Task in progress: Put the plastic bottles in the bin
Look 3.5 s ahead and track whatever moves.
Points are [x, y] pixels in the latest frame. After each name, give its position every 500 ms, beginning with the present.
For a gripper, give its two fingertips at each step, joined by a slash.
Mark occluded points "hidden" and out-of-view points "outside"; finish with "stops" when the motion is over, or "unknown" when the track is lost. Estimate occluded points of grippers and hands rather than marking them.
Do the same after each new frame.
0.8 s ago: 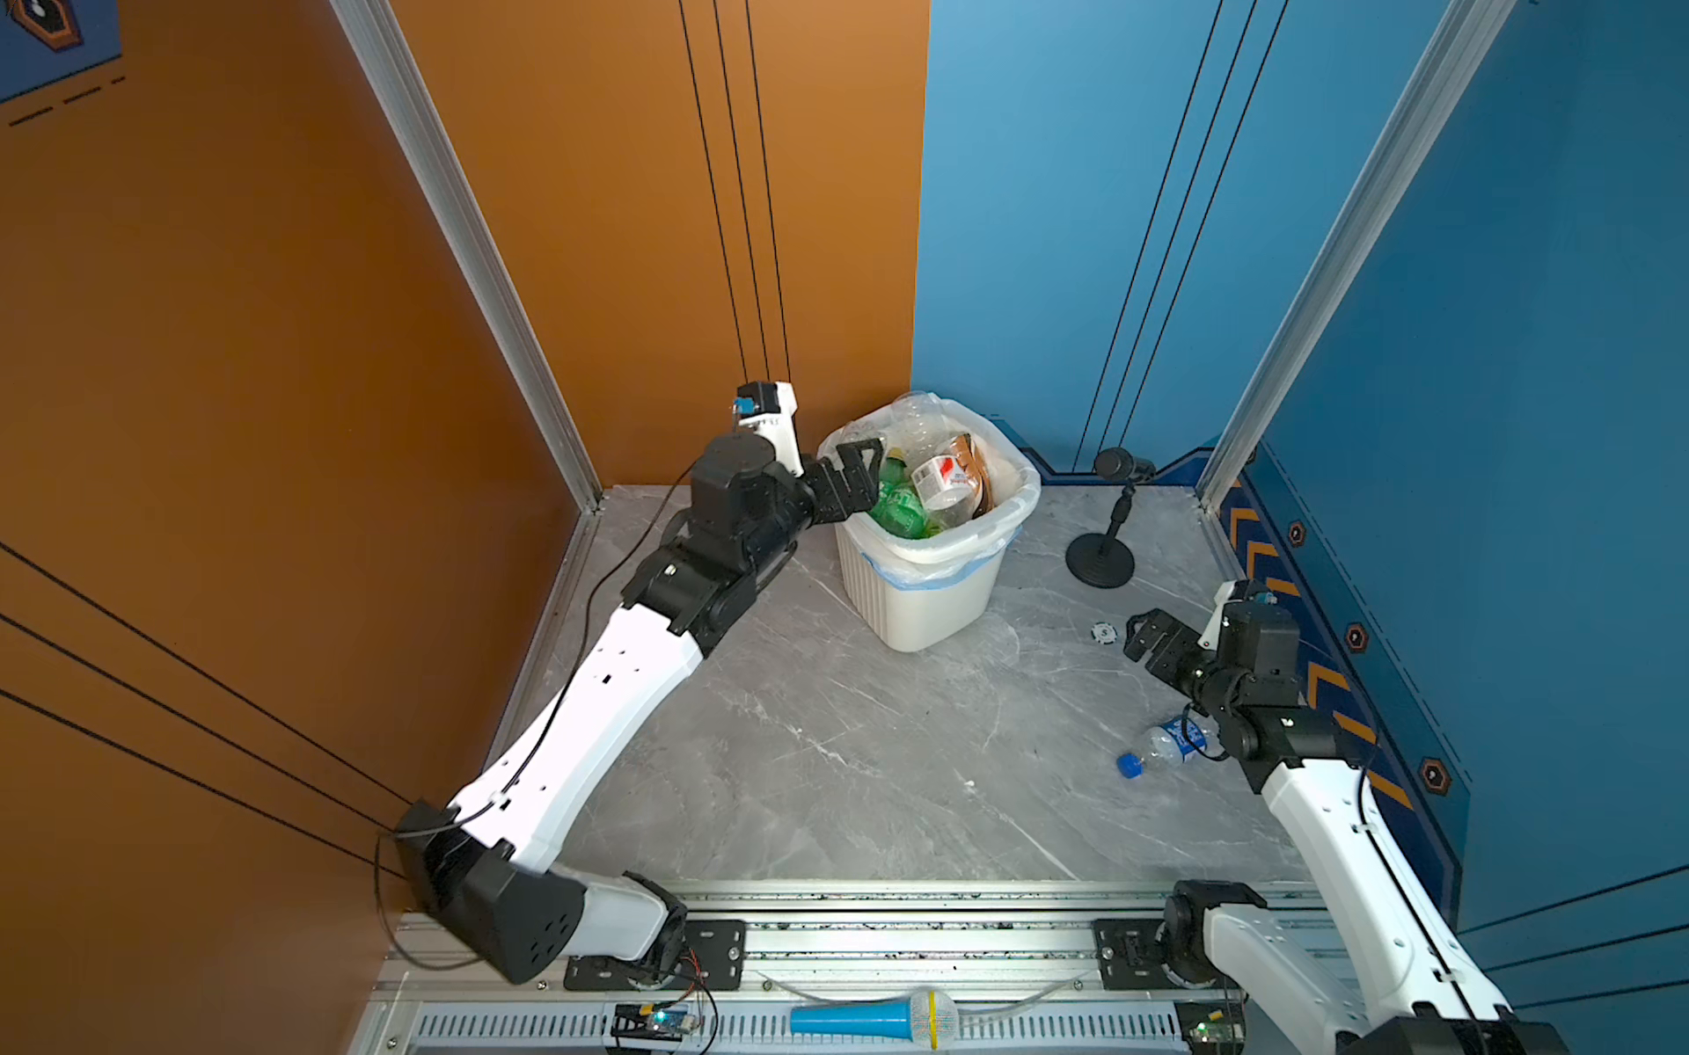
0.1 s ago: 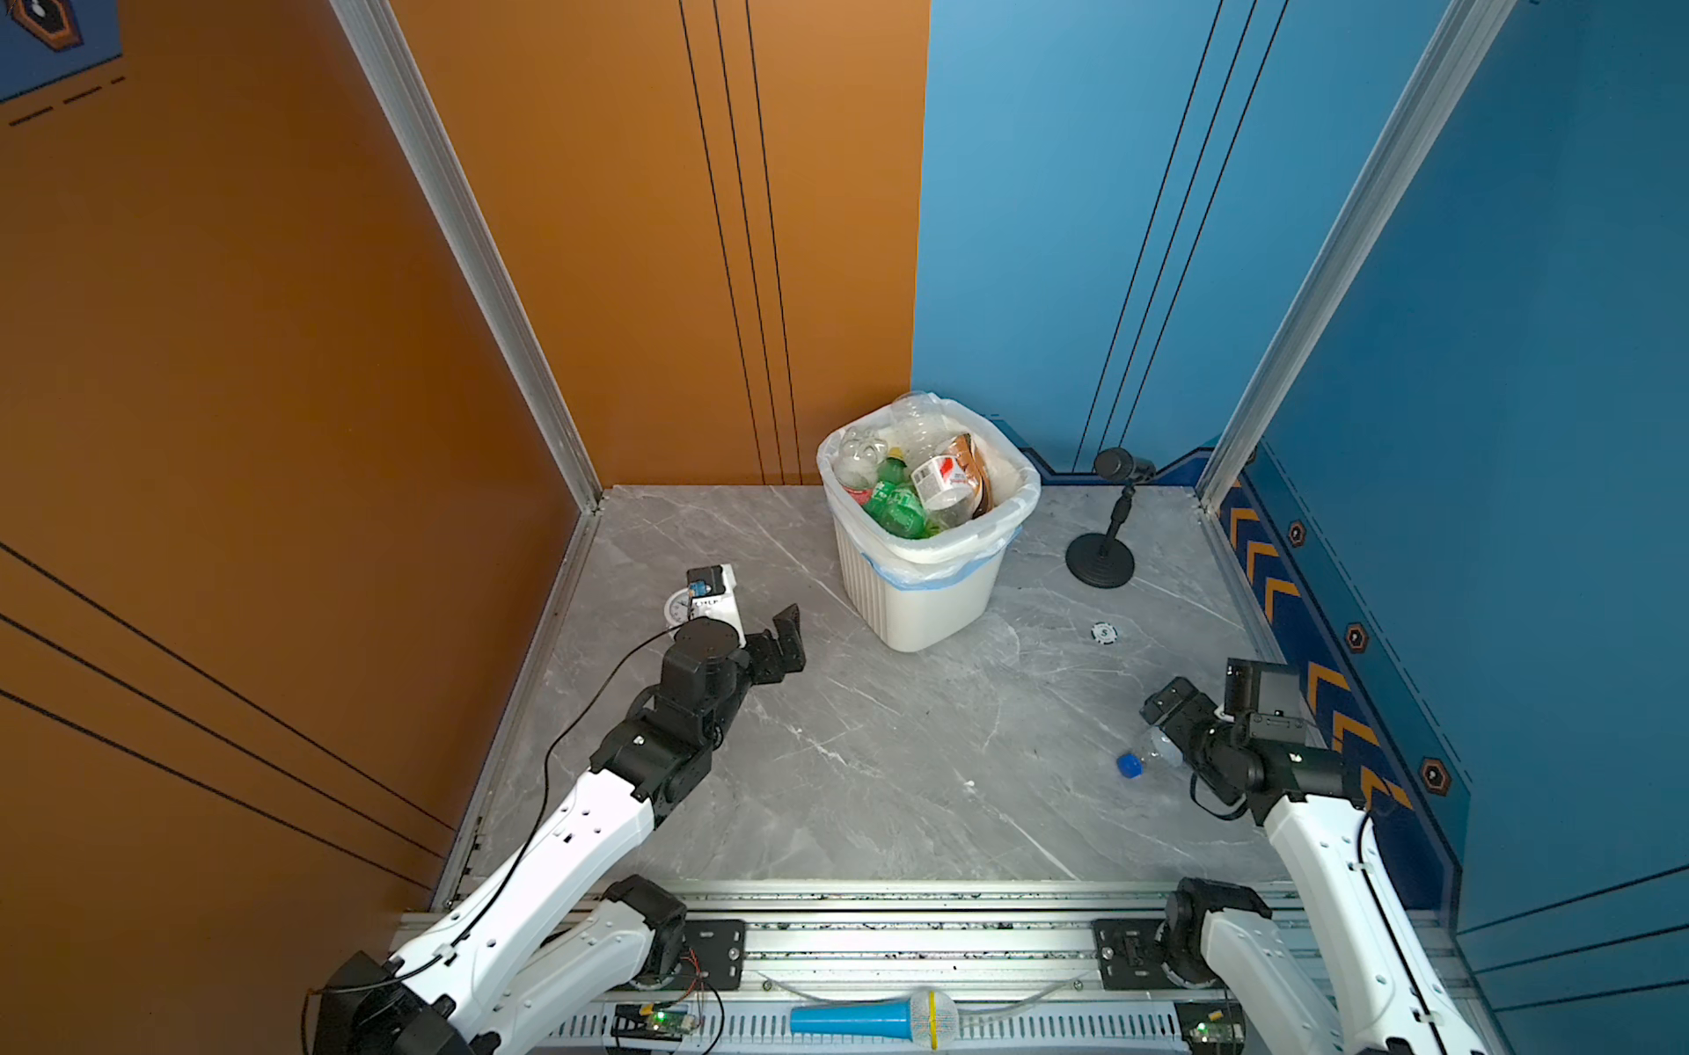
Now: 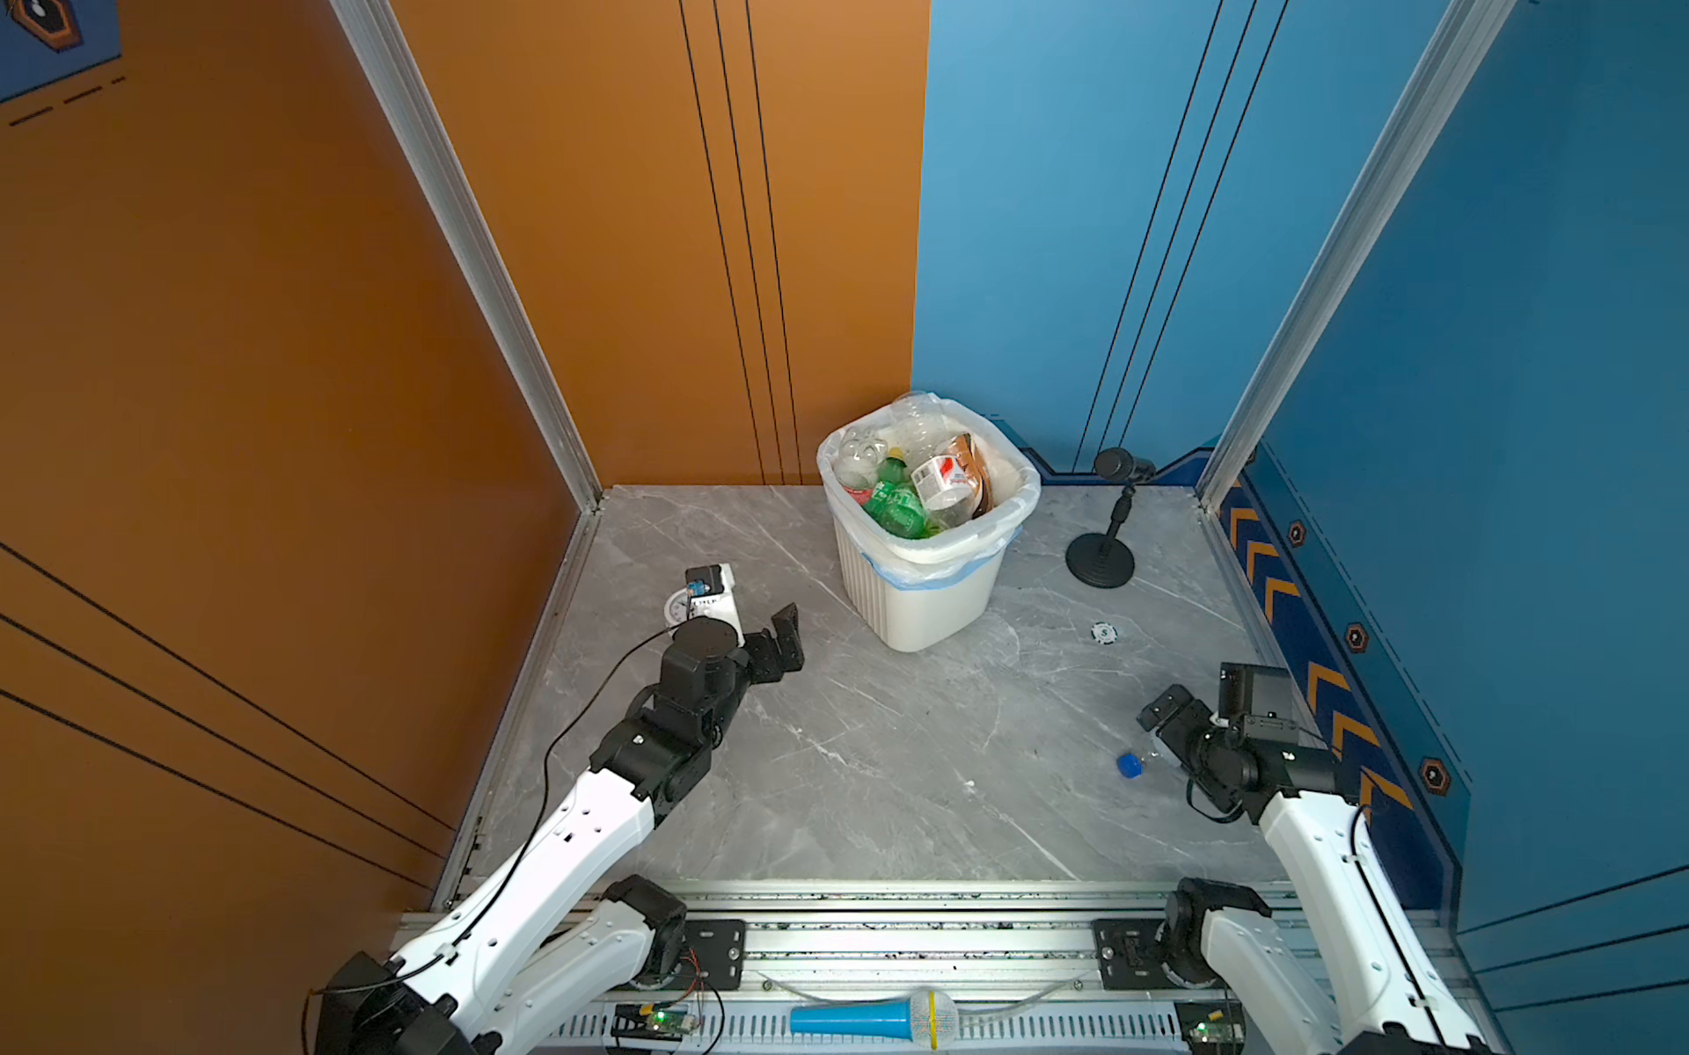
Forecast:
clear plastic bottle with blue cap: [1172, 741] [1172, 741] [1170, 710] [1132, 614] [1036, 470] [940, 427] [926, 453] [917, 480]
robot's left gripper: [726, 616]/[793, 608] [707, 622]/[772, 609] [693, 628]/[756, 608] [682, 651]/[743, 626] [666, 674]/[723, 643] [653, 688]/[710, 653] [647, 685]/[705, 650] [630, 665]/[696, 639]
robot's right gripper: [1146, 710]/[1198, 768] [1143, 719]/[1188, 771] [1151, 716]/[1178, 748] [1117, 595]/[1150, 614] [996, 461]/[1035, 465] [917, 430]/[955, 427] [903, 446]/[973, 437] [1079, 617]/[1158, 618]

